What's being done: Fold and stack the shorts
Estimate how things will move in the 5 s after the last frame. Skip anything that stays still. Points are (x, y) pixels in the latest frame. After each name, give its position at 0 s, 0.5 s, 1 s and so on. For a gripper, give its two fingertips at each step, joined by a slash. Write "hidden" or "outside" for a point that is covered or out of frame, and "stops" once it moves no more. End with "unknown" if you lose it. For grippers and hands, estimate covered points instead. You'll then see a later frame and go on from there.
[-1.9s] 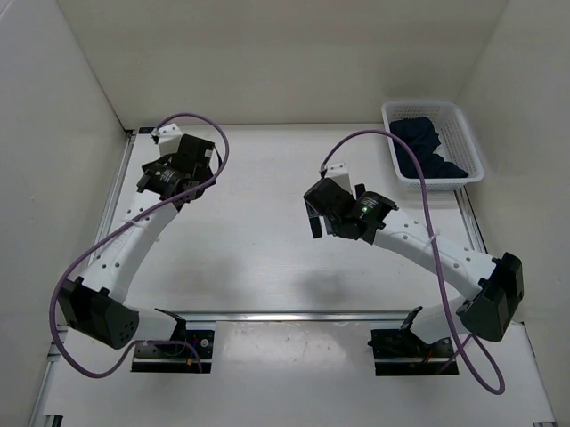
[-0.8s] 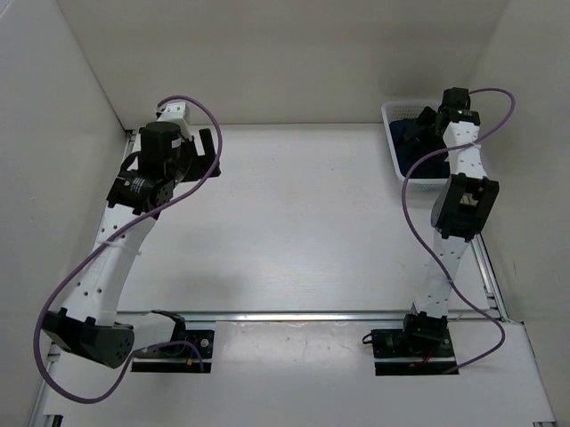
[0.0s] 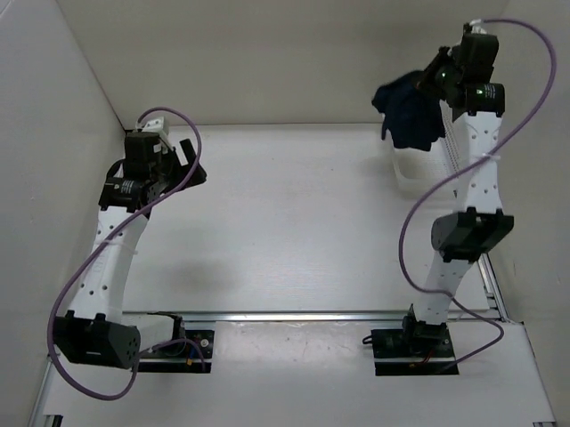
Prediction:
navy blue shorts: (410, 110) (292, 194) (256, 229) (256, 229) (256, 227) (248, 210) (285, 217) (295, 221) (295, 221) (292, 219) (272, 220)
robot's left gripper: (174, 181)/(203, 172) (161, 187)/(191, 175) (189, 226)/(216, 215) (198, 247)/(221, 233) (203, 228)/(203, 228) (169, 131)/(169, 131) (268, 124)/(290, 117) (237, 189)/(237, 189) (232, 262)/(258, 252) (251, 243)/(252, 243) (236, 204)/(240, 203)
robot's right gripper: (413, 81)/(413, 81) (296, 142)/(320, 142) (302, 225)/(325, 224) (279, 272)/(302, 265) (299, 265)/(299, 265) (318, 197)/(318, 197) (361, 167)/(365, 168) (362, 206)/(374, 208) (341, 243)/(364, 252) (347, 237)/(368, 249) (339, 241)/(345, 243)

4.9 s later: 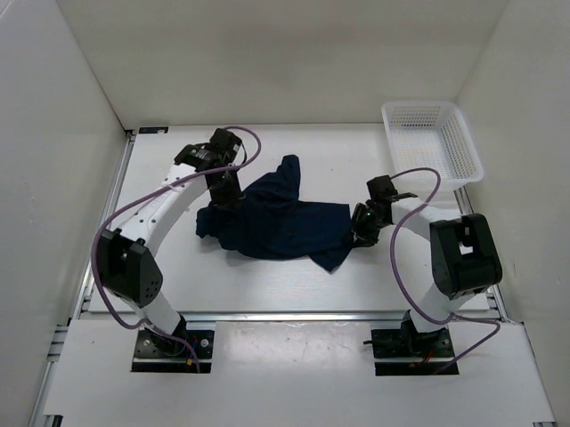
navy blue shorts: (273, 220) (272, 219) (272, 218) (272, 203) (276, 182) (293, 213) (293, 213) (292, 212) (283, 195) (269, 168) (289, 230)
robot's left gripper: (235, 209)/(239, 208) (219, 197)/(247, 192) (211, 237)/(237, 226) (237, 191)/(237, 191) (250, 193)/(270, 190) (241, 223)/(241, 223) (238, 237)/(258, 230) (252, 222)/(253, 222) (227, 196)/(228, 195) (207, 162)/(209, 162) (200, 260)/(217, 251)
robot's right gripper: (343, 240)/(352, 245) (319, 240)/(340, 244) (315, 264)/(339, 263) (324, 229)/(324, 229) (376, 186)/(379, 187) (389, 230)/(390, 231) (373, 252)/(389, 263) (368, 243)/(380, 255) (364, 211)/(364, 211) (377, 152)/(377, 152) (378, 242)/(395, 254)

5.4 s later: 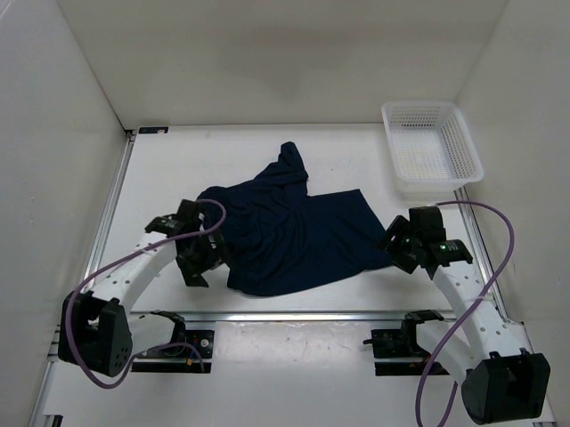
navy blue shorts: (289, 230) (289, 230) (289, 230) (289, 228) (302, 208) (316, 201) (313, 224) (284, 223) (268, 217) stops
robot's left gripper: (208, 284)/(233, 269) (225, 292)/(247, 278) (242, 285)/(242, 285) (241, 279)/(242, 278) (226, 190)/(228, 189) (216, 170)/(218, 170) (223, 178)/(224, 177) (227, 184)/(228, 184) (189, 168)/(209, 154) (196, 187)/(201, 185) (209, 222)/(217, 220)
robot's right gripper: (374, 246)/(391, 260) (369, 252)/(388, 268) (369, 253)/(383, 267) (371, 260)/(371, 260) (388, 176)/(388, 176) (449, 157)/(449, 157) (437, 133)/(437, 133) (364, 158)/(364, 158) (338, 133)/(358, 143) (333, 165)/(353, 173) (330, 256)/(352, 265)

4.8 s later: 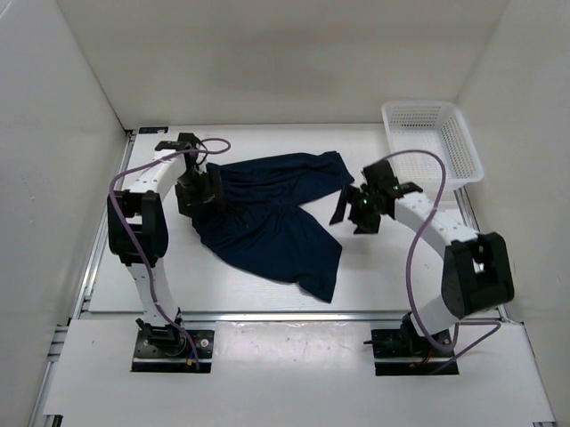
navy blue shorts: (265, 215) (265, 215) (262, 210) (268, 201) (269, 208) (270, 211) (270, 211) (270, 206) (270, 224) (275, 219) (261, 205)
robot's left gripper: (199, 219)/(224, 211) (212, 221)/(212, 221) (194, 211)/(194, 211) (193, 211)/(193, 211) (176, 201)/(199, 186) (188, 251)/(209, 234) (204, 235)/(204, 235) (202, 230)/(203, 229) (194, 255)/(196, 254) (188, 239)/(190, 238) (171, 200)/(186, 185)
robot's right gripper: (331, 223)/(353, 231) (319, 267)/(336, 274) (334, 245)/(334, 245) (360, 221)/(360, 221) (361, 233)/(382, 243) (350, 264)/(366, 278) (345, 264)/(354, 275) (355, 247)/(355, 247) (375, 262)/(375, 262) (368, 207)/(368, 207) (321, 140)/(330, 145)

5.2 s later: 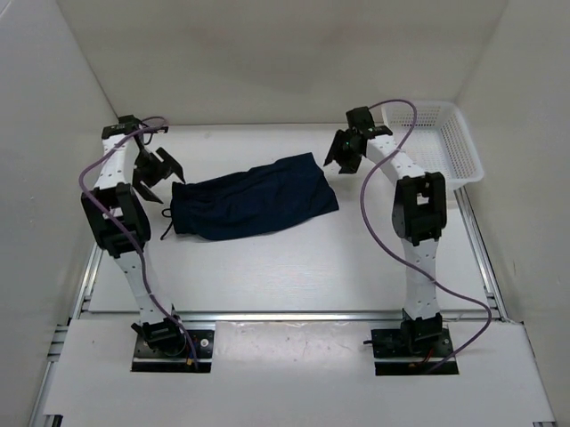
navy blue shorts: (254, 199) (254, 199) (254, 200) (256, 207) (271, 240) (272, 242) (253, 235) (252, 231) (272, 240) (283, 240) (283, 240)
robot's left gripper: (162, 202)/(183, 183) (162, 233)/(184, 214) (185, 222)/(186, 221) (180, 226)/(181, 225) (173, 251)/(196, 233) (185, 255)/(204, 238) (175, 219)/(178, 217) (223, 203)/(226, 202) (274, 226)/(277, 226) (288, 219)/(314, 215) (227, 206)/(252, 196)
robot's right gripper: (325, 165)/(339, 171) (323, 189)/(341, 197) (318, 190)/(330, 196) (335, 215)/(335, 215) (347, 239)/(372, 249) (355, 223)/(383, 233) (361, 225)/(389, 236) (363, 226)/(391, 237) (367, 227)/(396, 238) (365, 239)/(394, 249) (318, 241)/(343, 246)

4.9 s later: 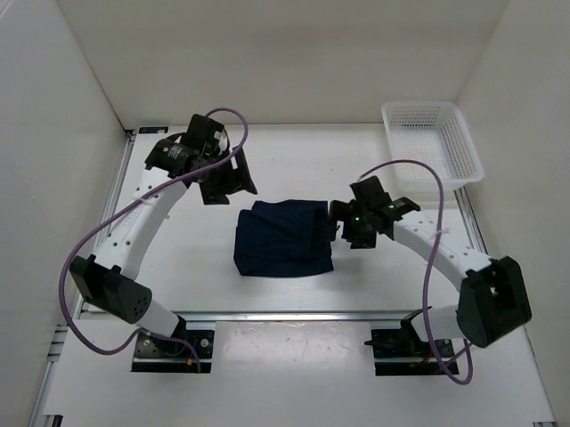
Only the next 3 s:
navy blue shorts: (283, 240) (283, 240) (286, 240) (302, 236) (307, 237) stops
robot's left gripper: (231, 201)/(256, 191) (219, 214)/(244, 204) (217, 219)/(241, 208) (218, 225)/(242, 216) (229, 233)/(253, 226) (232, 233)/(254, 227) (219, 230)/(243, 223)
robot's right gripper: (324, 240)/(350, 245) (299, 237)/(320, 241) (303, 231)/(303, 231) (325, 230)/(327, 230) (334, 235)/(359, 239) (337, 222)/(337, 222) (328, 209)/(350, 212)

